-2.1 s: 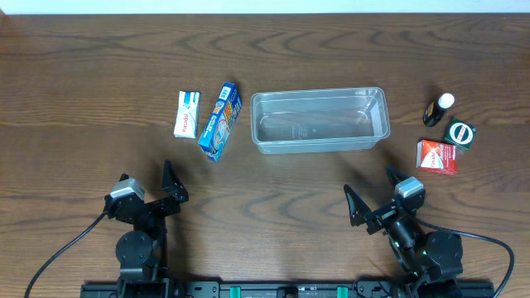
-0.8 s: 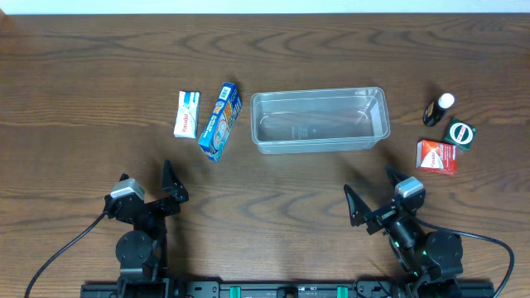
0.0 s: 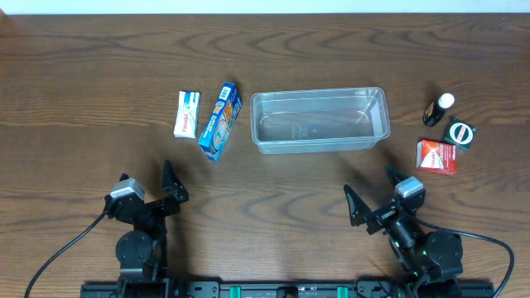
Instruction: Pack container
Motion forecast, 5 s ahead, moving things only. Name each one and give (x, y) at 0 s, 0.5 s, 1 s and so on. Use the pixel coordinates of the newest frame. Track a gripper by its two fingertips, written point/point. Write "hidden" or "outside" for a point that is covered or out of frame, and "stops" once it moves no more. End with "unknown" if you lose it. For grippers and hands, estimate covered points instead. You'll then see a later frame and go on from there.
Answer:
robot's left gripper: (126, 175)/(167, 163) (126, 175)/(167, 163) (126, 175)/(167, 163) (126, 174)/(167, 162) (134, 158)/(178, 154) (156, 88)/(200, 82) (193, 83)/(232, 91) (194, 101)/(226, 109) (197, 108)/(227, 116) (209, 115)/(228, 119) (211, 115)/(226, 118)

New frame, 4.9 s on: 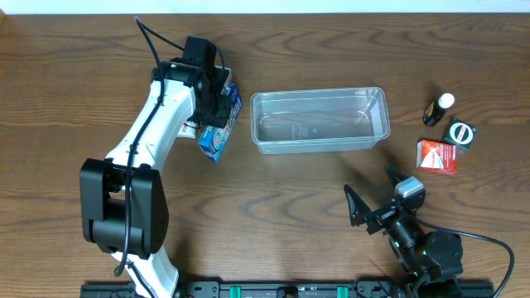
blue KoolFever box: (220, 122) (220, 122) (220, 122) (220, 122) (220, 122) (234, 103) (248, 85) (277, 107) (298, 127) (301, 132) (300, 127)
robot's left gripper: (211, 115)/(226, 119) (213, 112)/(225, 115) (213, 115)/(225, 118) (213, 114)/(224, 118) (214, 115)/(221, 117) (207, 117)/(213, 119) (234, 78)/(240, 82) (287, 100)/(290, 106) (301, 122)/(302, 127) (304, 121)/(304, 126) (304, 113)/(304, 117)

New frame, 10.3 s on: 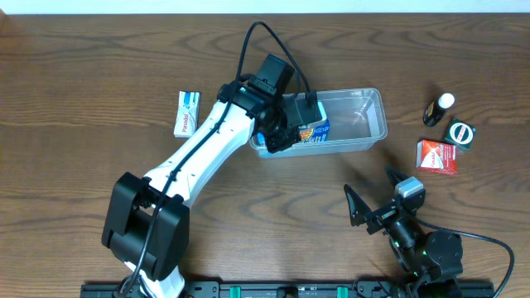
white Panadol box: (187, 114) (187, 114) (187, 114) (187, 114) (187, 114) (187, 114) (187, 114) (187, 114) (187, 114) (188, 114) (184, 97)
robot's left gripper: (297, 136)/(298, 136) (295, 140)/(295, 141) (289, 138)/(289, 139) (286, 120)/(286, 121) (284, 110)/(284, 110) (264, 93)/(265, 93) (159, 78)/(199, 78) (165, 93)/(203, 94) (173, 111)/(208, 113) (179, 113)/(200, 114) (180, 110)/(197, 111)

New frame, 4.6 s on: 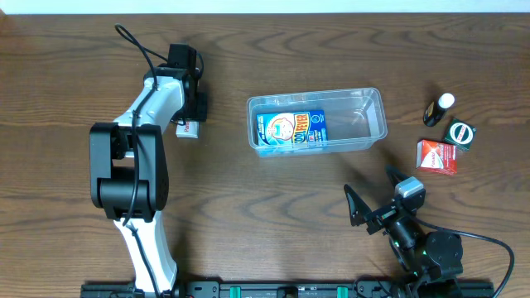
white Panadol box: (188, 114) (183, 92) (204, 74) hidden hidden hidden hidden (278, 119) stops
robot's left gripper: (182, 113)/(198, 114) (178, 103)/(195, 104) (213, 66)/(234, 74) (290, 95)/(302, 112) (289, 102)/(295, 120) (284, 110)/(289, 128) (283, 108)/(287, 129) (268, 57)/(291, 92) (118, 65)/(163, 56) (106, 70)/(150, 57) (106, 70)/(150, 57)

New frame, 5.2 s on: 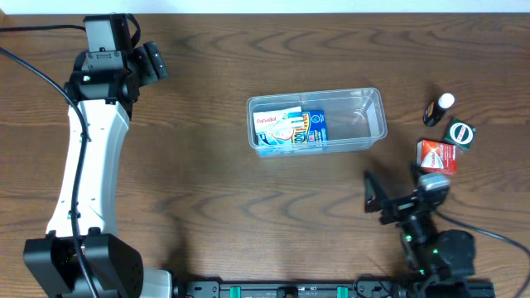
robot's right gripper: (370, 170)/(411, 162) (432, 122)/(480, 131) (429, 115)/(469, 127) (433, 132)/(476, 140) (425, 140)/(463, 145) (444, 147)/(444, 148) (476, 165)/(476, 165) (461, 170)/(461, 170) (450, 180)/(450, 180) (447, 183)/(447, 183) (456, 183)/(456, 183)

